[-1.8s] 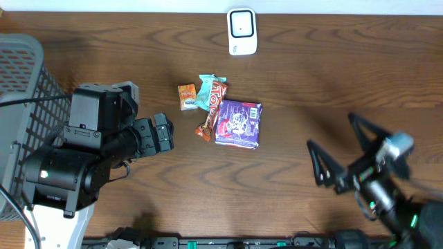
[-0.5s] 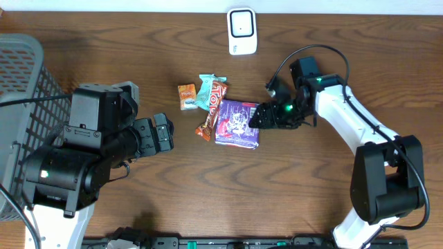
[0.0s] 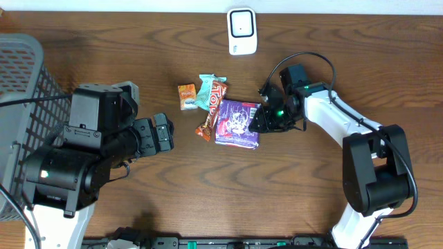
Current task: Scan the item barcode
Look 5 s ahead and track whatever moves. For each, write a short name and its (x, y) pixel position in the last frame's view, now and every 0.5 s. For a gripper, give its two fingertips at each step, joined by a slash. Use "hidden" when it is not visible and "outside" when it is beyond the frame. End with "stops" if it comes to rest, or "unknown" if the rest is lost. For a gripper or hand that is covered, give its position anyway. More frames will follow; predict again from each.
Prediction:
purple and pink packet: (238, 124) (246, 125) (250, 126) (252, 126) (255, 127) (279, 106) (309, 118) (299, 123) (290, 122) (285, 121) (278, 115)
right gripper: (249, 129)/(255, 127) (260, 127)/(264, 126) (266, 121)/(272, 121) (268, 115)/(277, 116) (267, 126)/(273, 125) (284, 112)/(288, 112) (298, 121)/(304, 121) (273, 123)/(290, 125) (273, 122)/(289, 124) (281, 122)/(291, 124) (286, 117)/(291, 118)

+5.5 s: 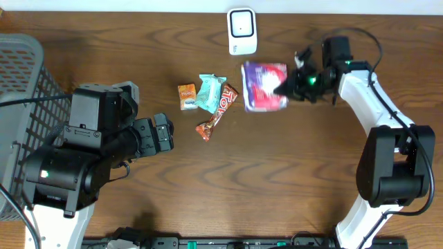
purple and pink packet: (264, 86) (245, 19) (258, 21) (366, 54) (409, 86) (426, 98) stops
red candy bar: (218, 113) (218, 113) (218, 113) (218, 113) (218, 113) (218, 113) (218, 113) (218, 113) (220, 114) (225, 110) (235, 97)
right gripper: (274, 91)/(278, 93) (253, 26)/(255, 30) (265, 29)/(268, 33) (374, 55)/(377, 58) (410, 72)/(414, 77) (381, 83)/(385, 88) (308, 89)/(313, 95) (235, 96)/(241, 101) (216, 107)/(223, 112) (218, 110)/(224, 115) (230, 100)/(234, 103)

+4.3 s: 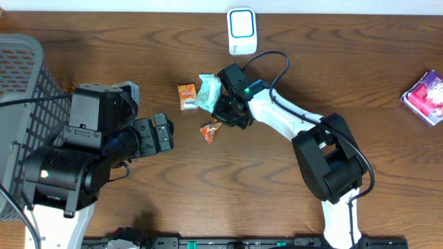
red candy bar: (221, 115) (231, 102) (236, 96) (244, 89) (257, 64) (257, 42) (301, 42) (410, 75) (402, 77) (398, 76) (398, 75)
right gripper: (213, 115)/(221, 120) (225, 104)/(230, 108) (232, 99)/(235, 102) (240, 92)/(244, 94) (252, 68)/(257, 69) (251, 46)/(256, 47) (295, 41)/(299, 43) (404, 62)/(408, 66) (394, 73)/(399, 78) (342, 54)/(362, 70) (273, 70)/(289, 82)

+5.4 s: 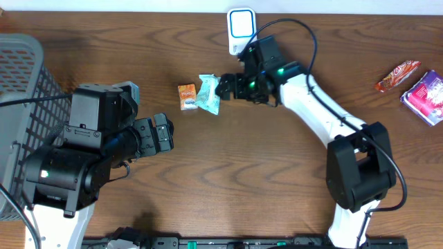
teal packet: (210, 93) (210, 93) (210, 93) (212, 94) (230, 100) (228, 106) stops
right gripper: (217, 92)/(226, 98) (210, 93)/(218, 99) (210, 86)/(217, 93) (213, 98)/(217, 100) (225, 100)/(231, 102) (223, 97)/(233, 102) (222, 102)/(232, 105) (223, 104)/(232, 106) (224, 105)/(233, 107) (224, 107)/(233, 108) (219, 110)/(230, 111)

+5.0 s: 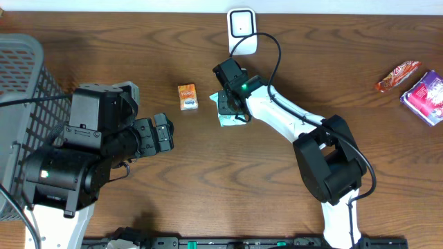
teal packet: (228, 108) (232, 110) (232, 110) (232, 109) (232, 107) (241, 105) (255, 104) (259, 107) (265, 116) (269, 120) (268, 120)
right gripper: (219, 110)/(230, 111) (230, 101)/(240, 104) (211, 108)/(230, 109) (211, 114)/(228, 113) (222, 111)/(232, 110) (241, 101)/(245, 104) (255, 101)/(258, 104) (260, 103)/(263, 107) (268, 111)/(273, 116) (272, 103)/(284, 109) (271, 111)/(279, 115)

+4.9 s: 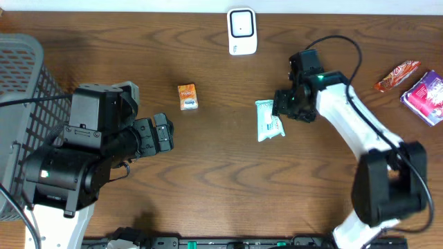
teal packet: (269, 120) (267, 121) (259, 103) (251, 69) (242, 20) (272, 25) (360, 40) (385, 57) (394, 75) (397, 82) (397, 82)
right gripper: (273, 111)/(282, 114) (259, 114)/(264, 116) (251, 96)/(256, 98) (248, 60)/(251, 65) (247, 9)/(250, 16) (275, 15)/(279, 21) (367, 32)/(369, 36) (381, 41)/(387, 52) (375, 48)/(387, 68) (328, 59)/(343, 80) (261, 73)/(274, 87)

